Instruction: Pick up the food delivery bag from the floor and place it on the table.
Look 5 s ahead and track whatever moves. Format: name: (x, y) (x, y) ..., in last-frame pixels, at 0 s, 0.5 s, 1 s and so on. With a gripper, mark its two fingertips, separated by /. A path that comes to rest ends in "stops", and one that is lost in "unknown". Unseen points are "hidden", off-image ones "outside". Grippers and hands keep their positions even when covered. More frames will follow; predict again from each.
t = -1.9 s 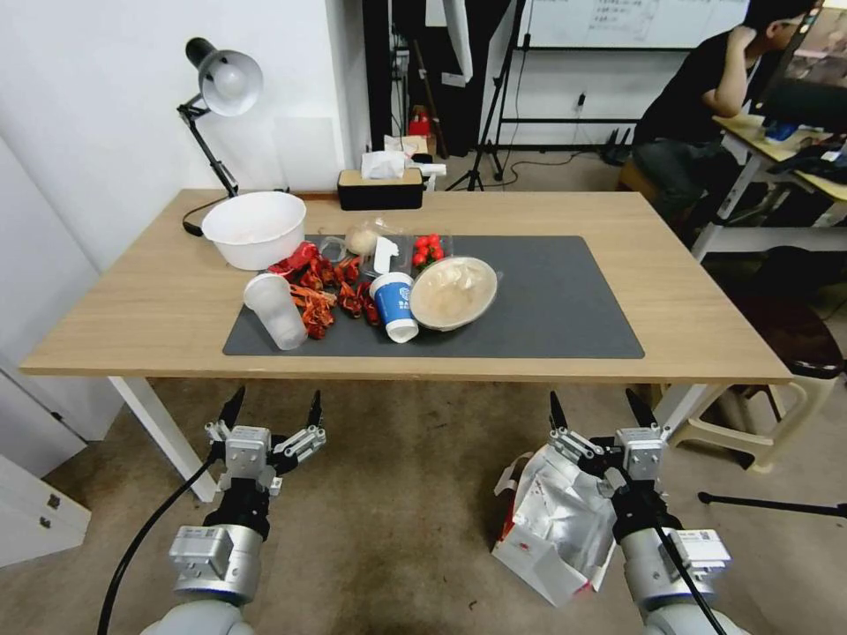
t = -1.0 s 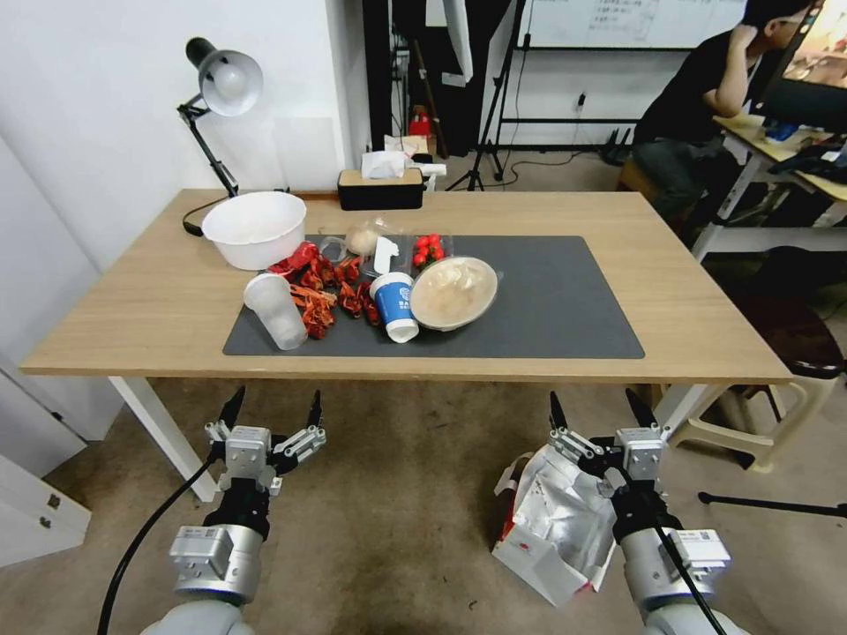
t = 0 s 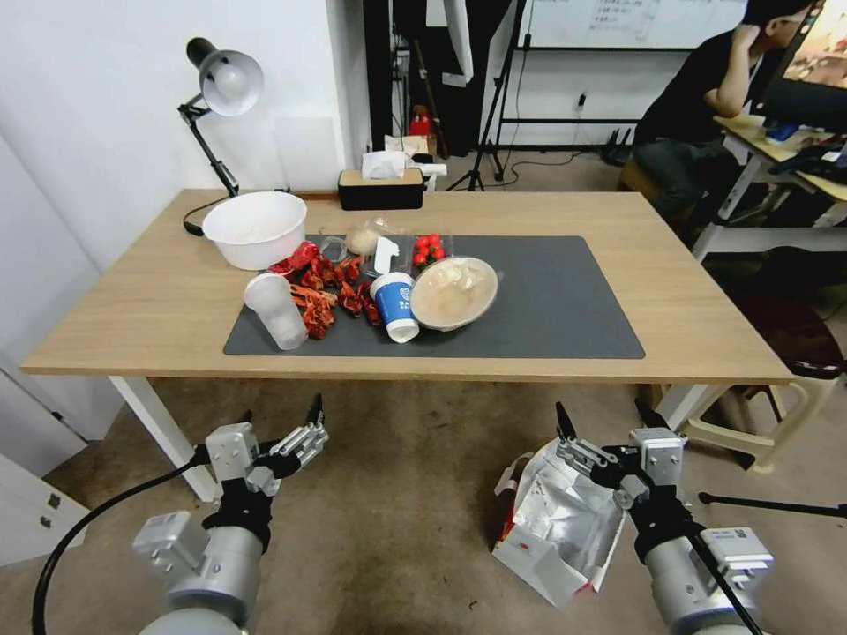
white and red food delivery bag: (560, 521) (562, 519) (564, 515) (566, 511) (568, 508) (570, 505) (573, 503) (577, 499) (581, 495) (584, 491) (588, 488)
robot's right gripper: (637, 401)/(561, 405) (634, 403)/(558, 407) (628, 406)/(553, 410) (626, 407)/(551, 412) stops

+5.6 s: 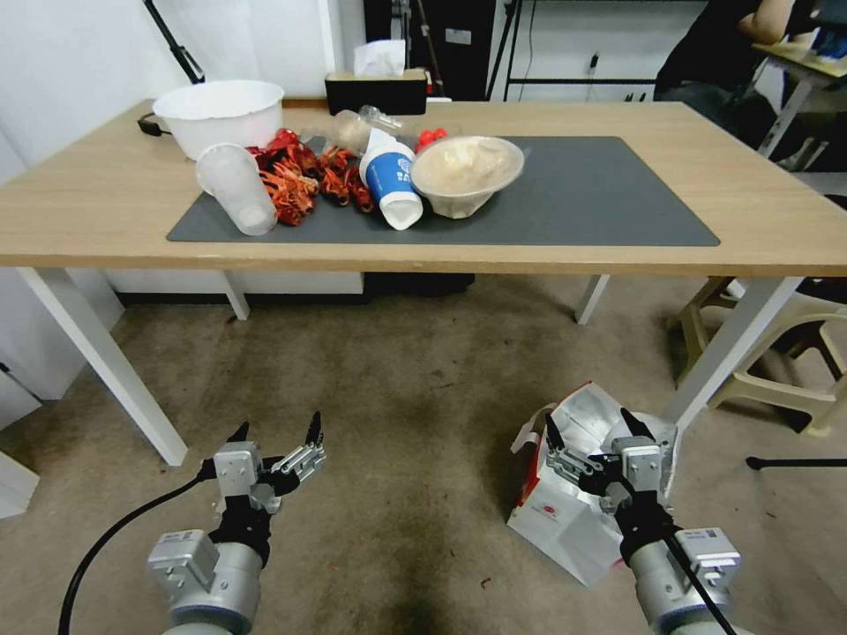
white and red food delivery bag: (592, 484) (596, 480) (600, 475) (603, 471) (607, 466) (610, 462) stops
robot's right gripper: (623, 411)/(550, 416) (622, 413)/(549, 419) (620, 414)/(548, 421) (620, 414)/(548, 420) (621, 414)/(549, 419) (621, 414)/(549, 419) (622, 415)/(550, 420) (628, 413)/(556, 418) (729, 380)/(654, 389) (759, 389)/(690, 394) (734, 424)/(672, 424)

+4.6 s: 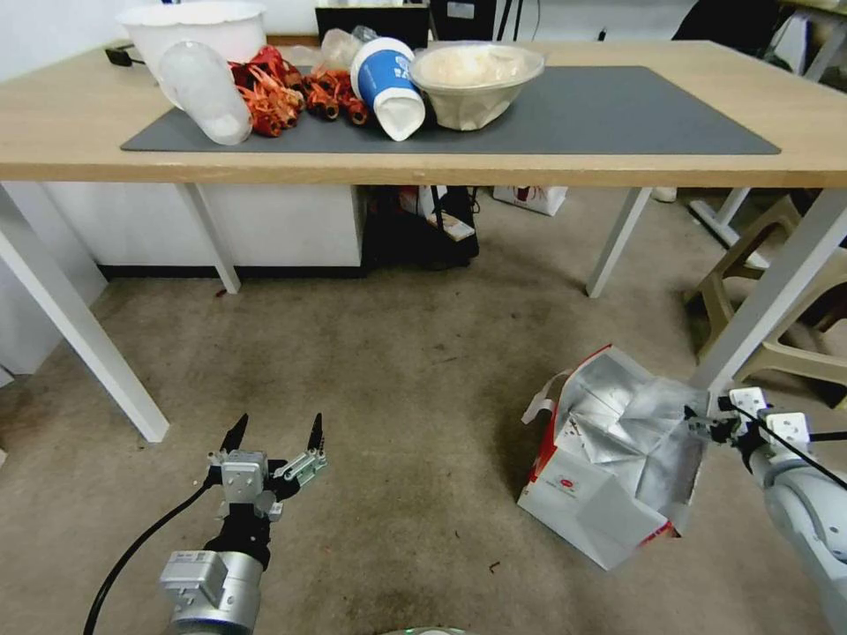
white and red food delivery bag: (614, 456) (614, 456) (618, 459) (622, 461) (616, 464) (603, 467) (580, 500) (567, 524) (564, 533) (547, 533) (543, 538)
robot's left gripper: (252, 417)/(322, 416) (258, 421)/(327, 420) (252, 423)/(321, 420) (250, 424)/(319, 420) (244, 423)/(314, 419) (237, 421)/(307, 414) (226, 422)/(296, 409) (223, 418)/(293, 405) (221, 419)/(292, 405) (230, 414)/(299, 402) (226, 415)/(297, 403)
robot's right gripper: (756, 398)/(688, 403) (730, 423)/(669, 423) (710, 421)/(660, 421) (694, 418)/(677, 418) (661, 388)/(660, 388) (615, 354)/(615, 354) (577, 387)/(577, 387) (591, 418)/(592, 419) (590, 419)/(591, 420) (579, 432)/(579, 432) (576, 436)/(576, 436)

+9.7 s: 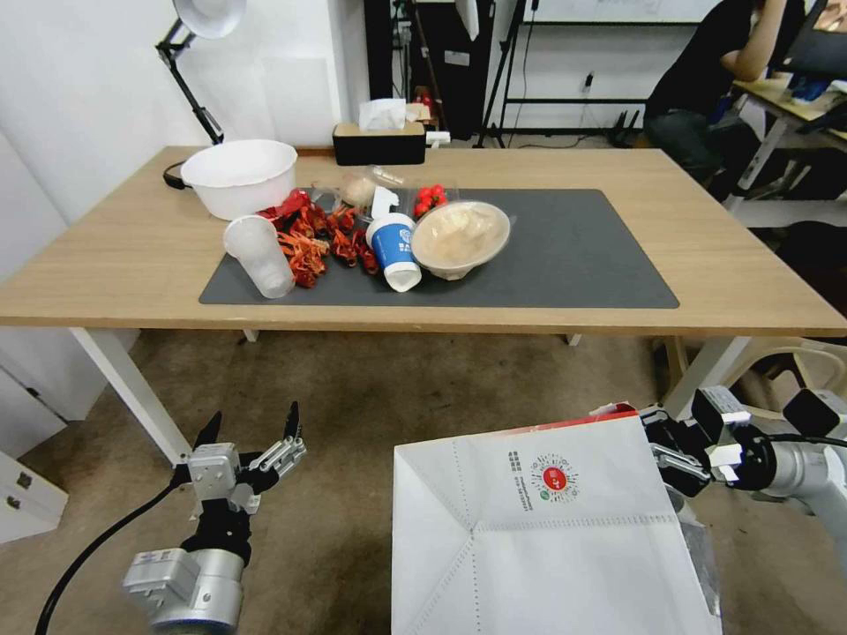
white and red food delivery bag: (544, 542) (545, 542) (545, 541) (545, 541) (545, 542) (545, 541) (545, 541) (545, 541) (549, 525) (582, 434) (634, 317)
robot's right gripper: (579, 439)/(579, 440) (579, 440)/(580, 440) (581, 438)/(581, 439) (581, 438)/(581, 438) (581, 440)/(581, 440) (581, 440)/(581, 440) (581, 439)/(581, 439) (580, 438)/(580, 439) (581, 432)/(581, 432) (642, 300)/(643, 301) (722, 147)/(722, 147)

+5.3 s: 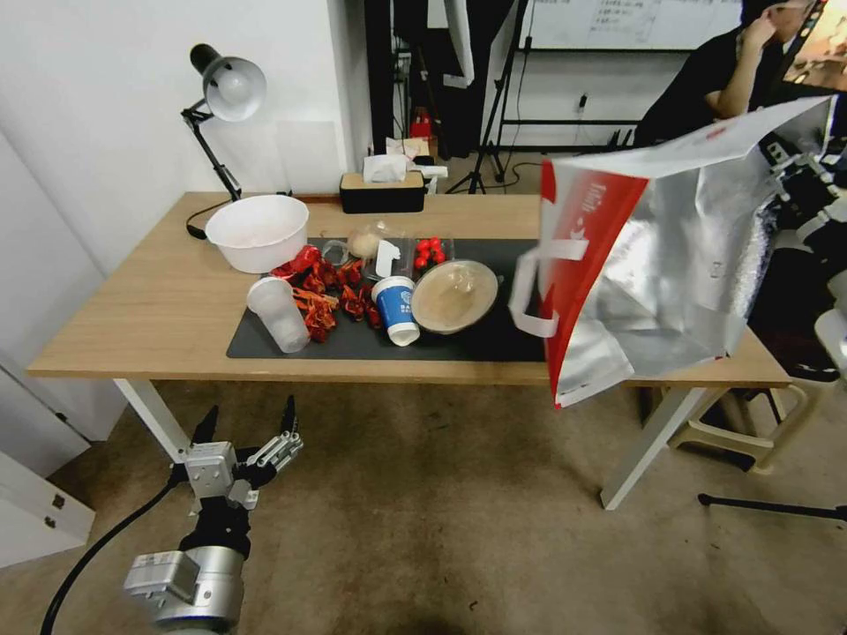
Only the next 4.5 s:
white and red food delivery bag: (666, 247) (654, 244) (643, 241) (634, 239) stops
robot's left gripper: (221, 407)/(293, 397) (226, 408)/(298, 399) (224, 407)/(296, 397) (228, 409)/(300, 401) (223, 407)/(296, 398) (209, 408)/(283, 395) (201, 409)/(277, 395) (206, 406)/(283, 394) (211, 407)/(287, 396) (215, 407)/(291, 396)
robot's right gripper: (765, 129)/(765, 129) (742, 170)/(742, 169) (723, 184)/(723, 184) (738, 175)/(727, 159) (748, 181)/(716, 152) (744, 179)/(691, 171) (698, 207)/(632, 223) (673, 273)/(601, 295) (654, 381)/(576, 389) (617, 405)/(542, 405)

